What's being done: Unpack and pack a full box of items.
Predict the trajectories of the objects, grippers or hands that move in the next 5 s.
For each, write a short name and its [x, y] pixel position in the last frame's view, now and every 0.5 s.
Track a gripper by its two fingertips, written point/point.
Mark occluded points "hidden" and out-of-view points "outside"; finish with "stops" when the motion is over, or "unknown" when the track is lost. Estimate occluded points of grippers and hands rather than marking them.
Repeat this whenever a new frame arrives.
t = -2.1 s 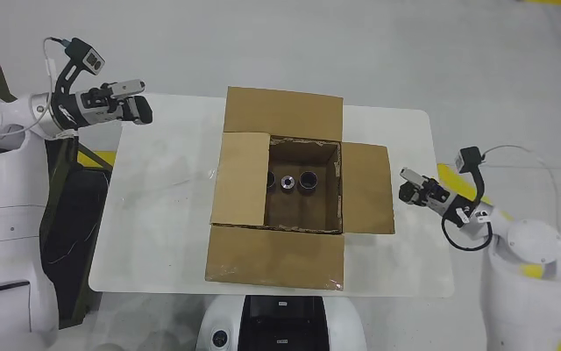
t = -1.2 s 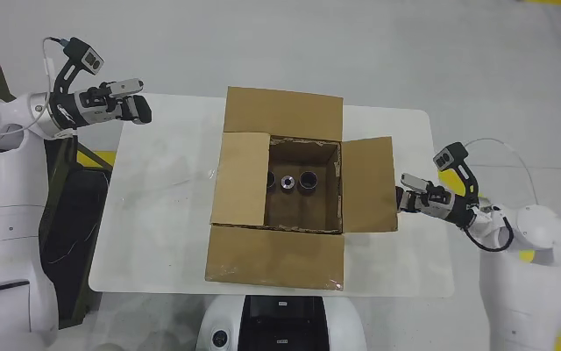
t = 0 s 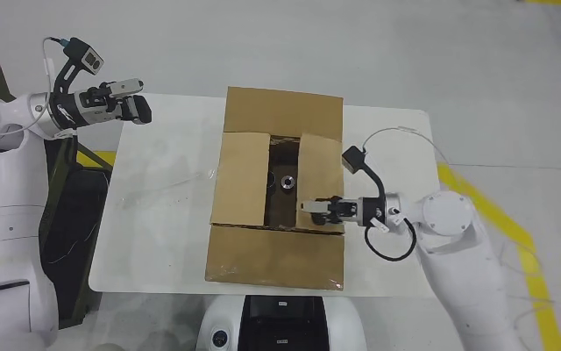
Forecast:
robot's right gripper: [303, 206]/[312, 211] [296, 203]/[312, 210] [316, 202]/[323, 210] [355, 222]/[357, 227] [351, 245]/[353, 254] [330, 263]/[332, 271] [355, 252]/[334, 266] [348, 217]/[333, 228] [329, 205]/[326, 218] [326, 201]/[324, 218] [326, 201]/[324, 218]

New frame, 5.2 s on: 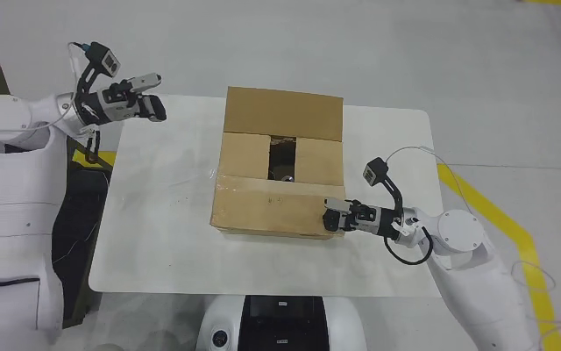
robot's left gripper: [169, 106]/[156, 77] [195, 100]/[189, 66] [218, 101]/[222, 70] [235, 101]/[235, 65] [237, 101]/[221, 59] [244, 108]/[219, 61] [239, 138]/[214, 93] [228, 152]/[209, 113] [219, 150]/[199, 112] [199, 128]/[164, 88] [188, 129]/[152, 92]
robot's right gripper: [326, 201]/[324, 218] [326, 201]/[324, 218] [326, 201]/[324, 218] [326, 201]/[324, 218] [326, 201]/[324, 218] [326, 201]/[324, 218] [326, 201]/[324, 218] [330, 184]/[324, 201] [339, 156]/[335, 182] [341, 151]/[339, 181] [340, 153]/[339, 183]

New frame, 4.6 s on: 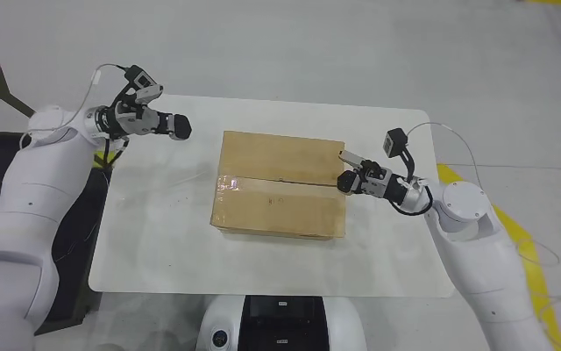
robot's left gripper: [194, 126]/[157, 87] [188, 129]/[152, 92] [190, 123]/[155, 86] [172, 131]/[135, 106] [174, 139]/[137, 117] [167, 129]/[128, 109] [165, 146]/[126, 133] [174, 156]/[138, 145] [177, 159]/[139, 151] [196, 195]/[160, 196] [202, 199]/[174, 188]

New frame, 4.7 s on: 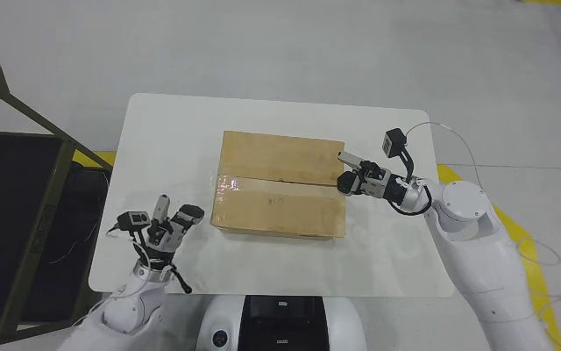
clear tape strip: [176, 188] [177, 186] [177, 185] [179, 181] [181, 177] [190, 171] [215, 170] [232, 173] [240, 175] [248, 177] [251, 178]
robot's left gripper: [197, 202]/[163, 198] [207, 195]/[180, 183] [197, 176]/[159, 168] [198, 170]/[164, 157] [199, 166]/[165, 151] [204, 152]/[164, 140] [229, 153]/[186, 150] [270, 164]/[243, 168] [303, 177]/[295, 182] [245, 169]/[211, 187] [179, 142]/[139, 145]

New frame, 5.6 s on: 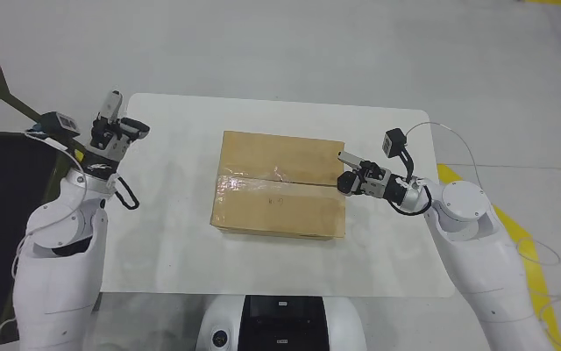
robot's right gripper: [340, 153]/[339, 183] [340, 153]/[339, 183] [336, 150]/[336, 177] [301, 140]/[305, 170] [260, 136]/[274, 166] [259, 136]/[274, 166] [205, 139]/[234, 169] [183, 144]/[218, 173] [178, 149]/[216, 178] [186, 155]/[225, 182] [203, 156]/[240, 184]

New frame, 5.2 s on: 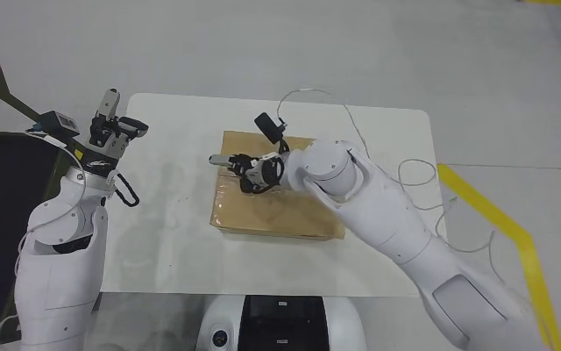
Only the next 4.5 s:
robot's right gripper: [210, 157]/[246, 185] [236, 154]/[270, 184] [267, 154]/[297, 185] [274, 144]/[298, 167] [266, 157]/[302, 157] [259, 175]/[309, 161] [251, 187]/[300, 167] [259, 202]/[310, 167] [257, 199]/[292, 169] [262, 190]/[284, 171]

